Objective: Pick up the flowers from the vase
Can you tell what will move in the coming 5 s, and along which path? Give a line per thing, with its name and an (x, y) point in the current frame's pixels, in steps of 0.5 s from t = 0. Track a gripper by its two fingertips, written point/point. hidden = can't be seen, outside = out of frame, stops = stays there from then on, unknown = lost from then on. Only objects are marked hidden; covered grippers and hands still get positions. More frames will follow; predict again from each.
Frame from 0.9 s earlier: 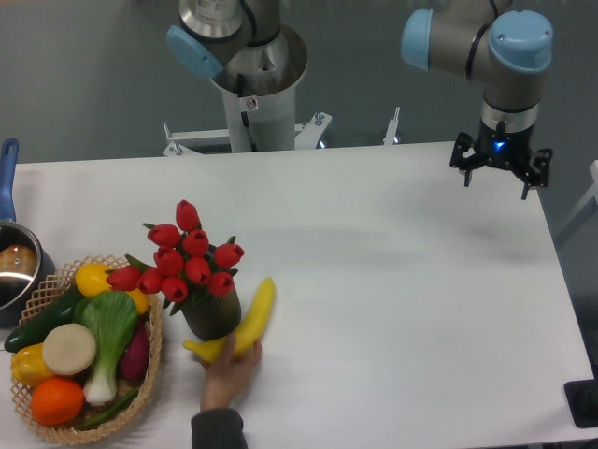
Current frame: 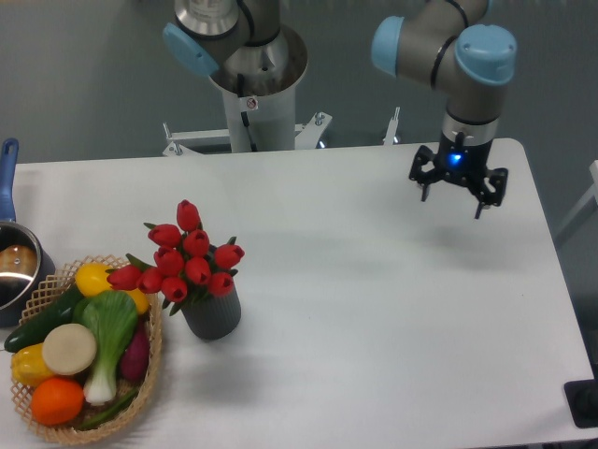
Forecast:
red tulip bouquet: (183, 262) (183, 262) (183, 262) (183, 262) (181, 262) (176, 264) (171, 260) (173, 251) (181, 238) (198, 218) (239, 197)
gripper: (475, 215)/(426, 199) (420, 231)/(374, 211) (344, 245)/(298, 218) (258, 261)/(217, 221) (215, 271)/(177, 227) (189, 257)/(184, 251) (187, 249)/(187, 249) (187, 243)/(187, 243) (186, 233)/(186, 233) (198, 209)/(198, 209) (231, 189)/(231, 189)

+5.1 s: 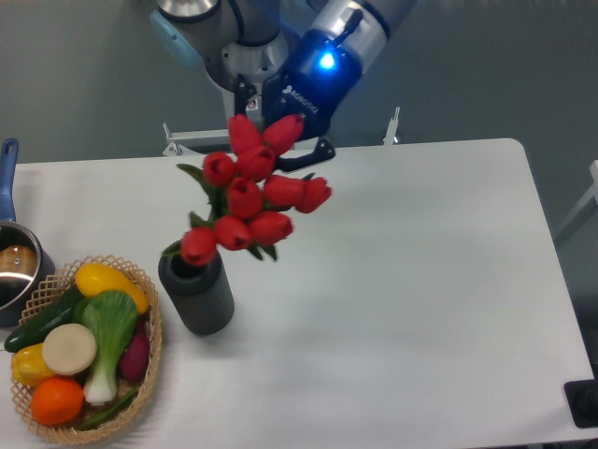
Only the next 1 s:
red tulip bouquet: (249, 192) (334, 181) (415, 219)
gripper: (235, 186)/(235, 186) (319, 178)/(319, 178) (417, 210)/(417, 210)

